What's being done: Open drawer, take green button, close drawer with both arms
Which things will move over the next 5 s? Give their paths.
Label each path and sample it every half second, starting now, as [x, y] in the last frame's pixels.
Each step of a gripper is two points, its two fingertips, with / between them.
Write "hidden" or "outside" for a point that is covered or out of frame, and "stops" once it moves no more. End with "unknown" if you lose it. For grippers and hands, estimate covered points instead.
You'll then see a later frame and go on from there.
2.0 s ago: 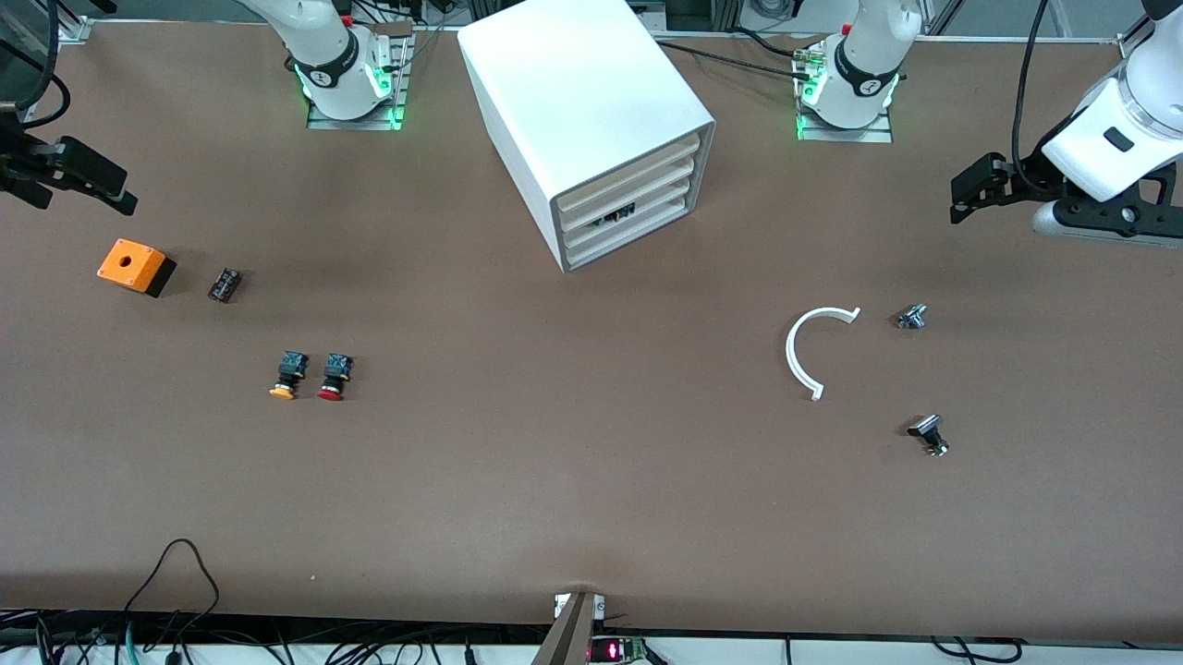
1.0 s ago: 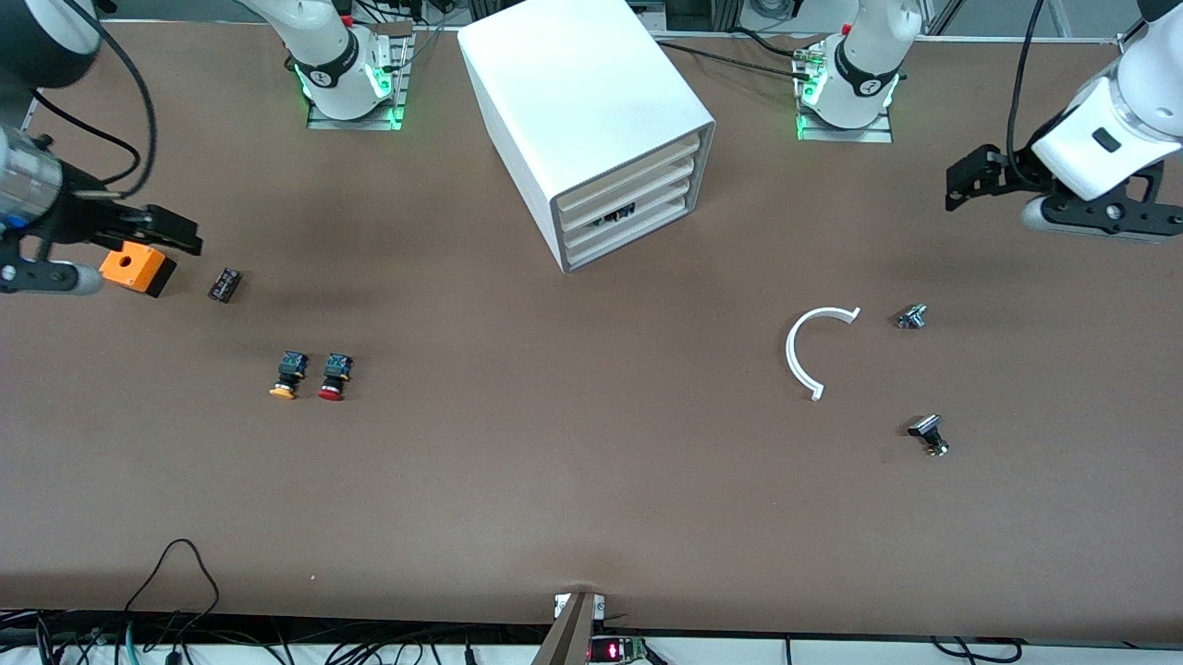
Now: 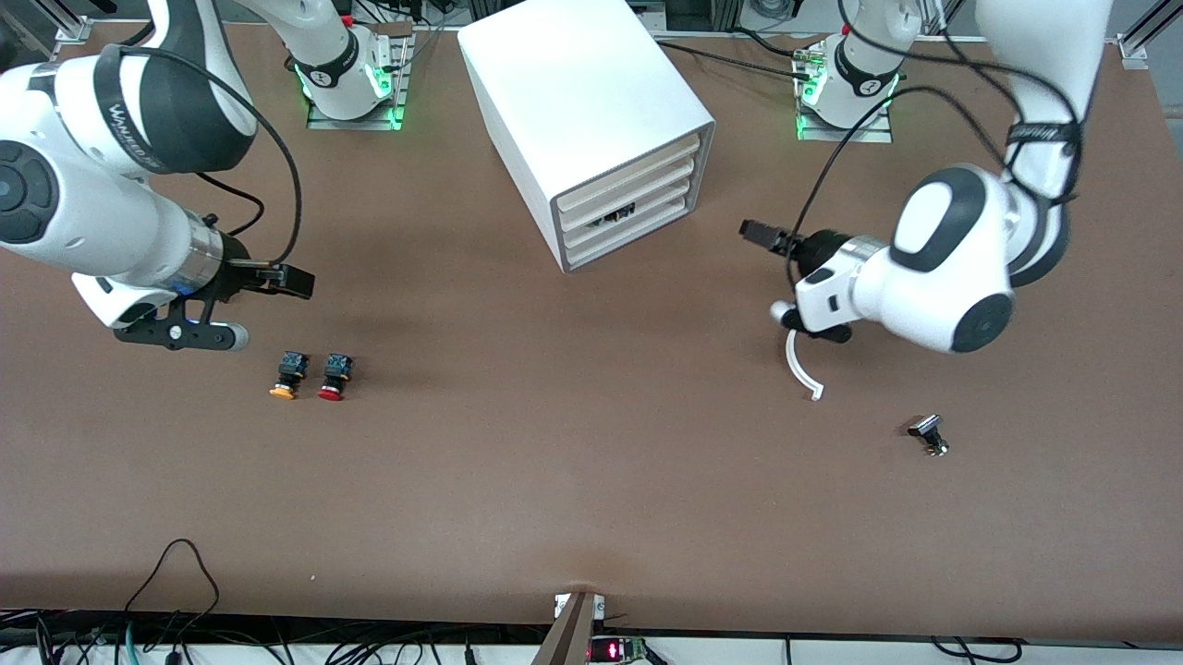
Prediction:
white drawer: [599, 181] [599, 181] [599, 181] [599, 181] [599, 181] [599, 181] [607, 193] [622, 216] [637, 238] [643, 248] [643, 248]
green push button: [617, 214] [617, 214] [617, 214] [617, 214] [617, 214] [617, 214] [625, 229] [640, 256] [654, 283] [660, 294] [659, 295]
robot's left gripper: [741, 228]/[783, 244] [686, 231]/[713, 252] [673, 217]/[690, 238] [656, 203]/[671, 224] [645, 197]/[652, 214] [643, 201]/[644, 206] [649, 215]/[650, 220] [669, 255]/[671, 259] [686, 281]/[688, 286] [692, 287]/[701, 305] [712, 289]/[730, 314]
robot's right gripper: [241, 286]/[305, 293] [300, 281]/[361, 297] [351, 274]/[410, 294] [379, 266]/[435, 291] [414, 267]/[463, 299] [449, 274]/[495, 311] [478, 279]/[520, 321] [536, 267]/[572, 312] [587, 267]/[617, 312] [618, 271]/[645, 314] [636, 279]/[663, 320]

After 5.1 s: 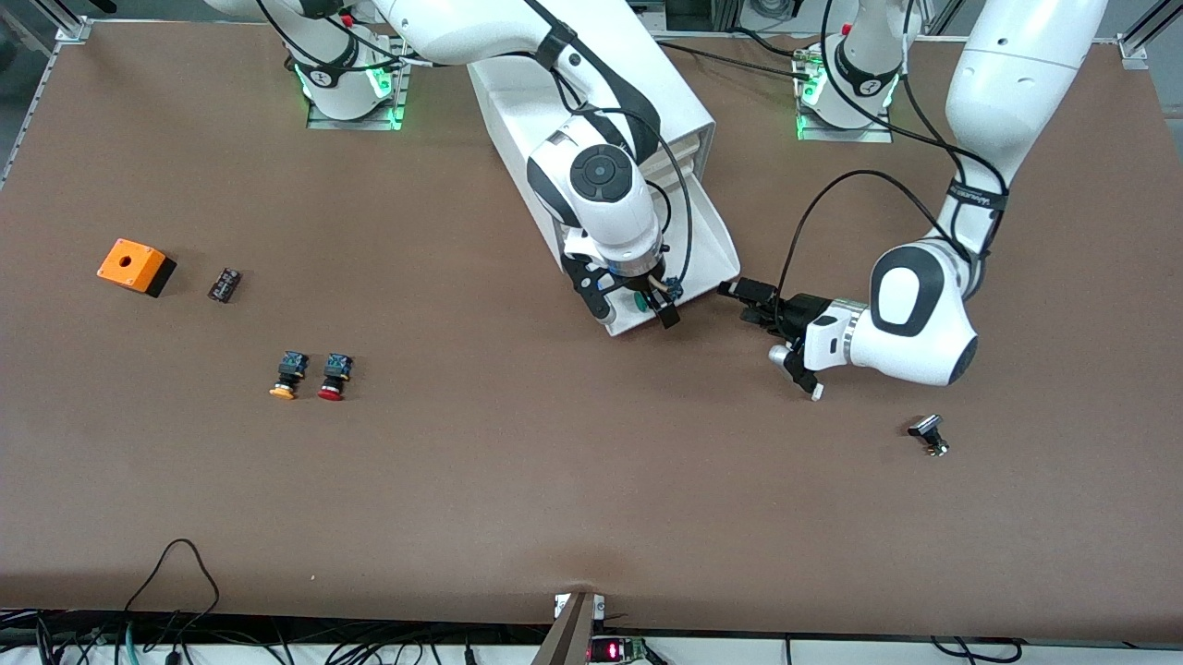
white drawer: [643, 248] [643, 248] [644, 250] [646, 252] [647, 253] [647, 253] [646, 253] [643, 248] [626, 219] [606, 191] [599, 181]
green push button: [658, 296] [654, 297] [655, 299] [647, 305] [613, 315] [524, 342] [432, 371] [389, 366] [381, 371] stops
robot's left gripper: [719, 289]/[740, 313] [757, 289]/[794, 308] [773, 297]/[818, 308] [775, 301]/[823, 306] [763, 320]/[817, 311] [718, 339]/[768, 322] [683, 339]/[728, 320] [667, 320]/[710, 302] [638, 290]/[681, 272] [618, 256]/[661, 238] [609, 236]/[653, 220]
robot's right gripper: [640, 282]/[666, 322] [650, 281]/[675, 320] [657, 288]/[672, 312] [658, 294]/[669, 312] [624, 306]/[641, 323] [520, 331]/[545, 338] [428, 357]/[452, 357] [383, 365]/[405, 361] [368, 366]/[390, 361] [341, 377]/[387, 367] [277, 367]/[333, 358]

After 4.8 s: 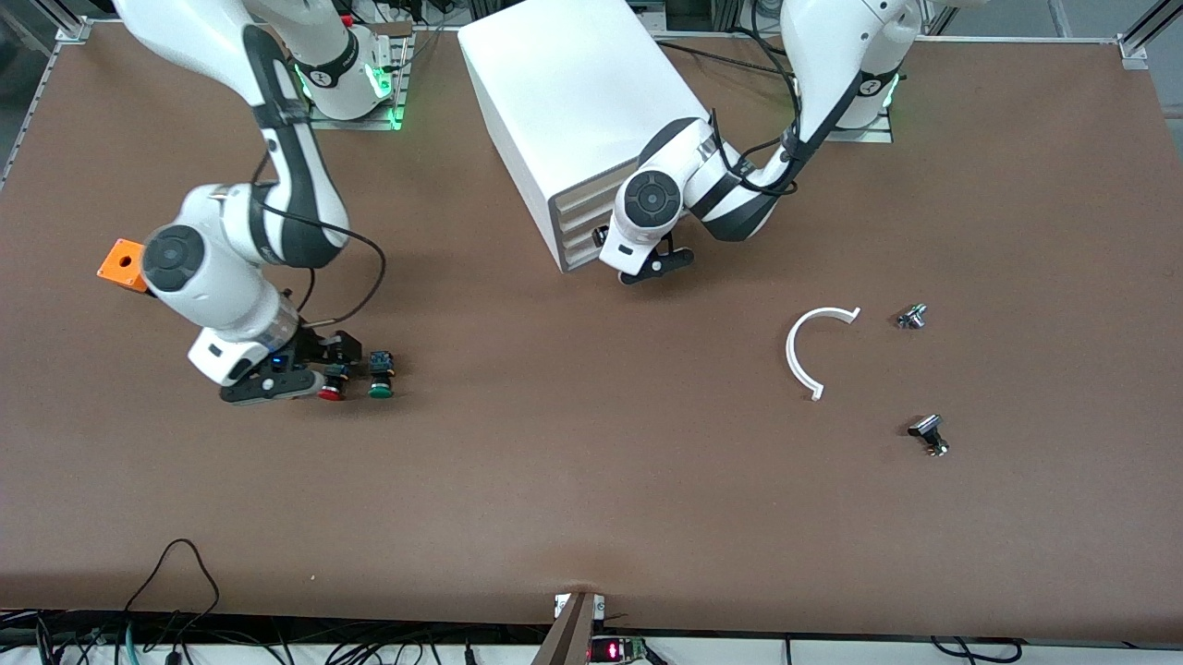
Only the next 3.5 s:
robot's left gripper: [609, 236]/[653, 221] [611, 235]/[655, 219] [643, 261]/[691, 239] [719, 300]/[774, 284] [825, 293]/[892, 294] [913, 266]/[987, 280] [958, 227]/[1035, 237] [951, 227]/[1027, 238]
robot's right gripper: [296, 376]/[350, 368] [244, 338]/[302, 327] [165, 291]/[236, 277] [123, 254]/[203, 249] [124, 238]/[195, 242] [94, 233]/[174, 237] [99, 216]/[176, 222] [103, 212]/[178, 214]

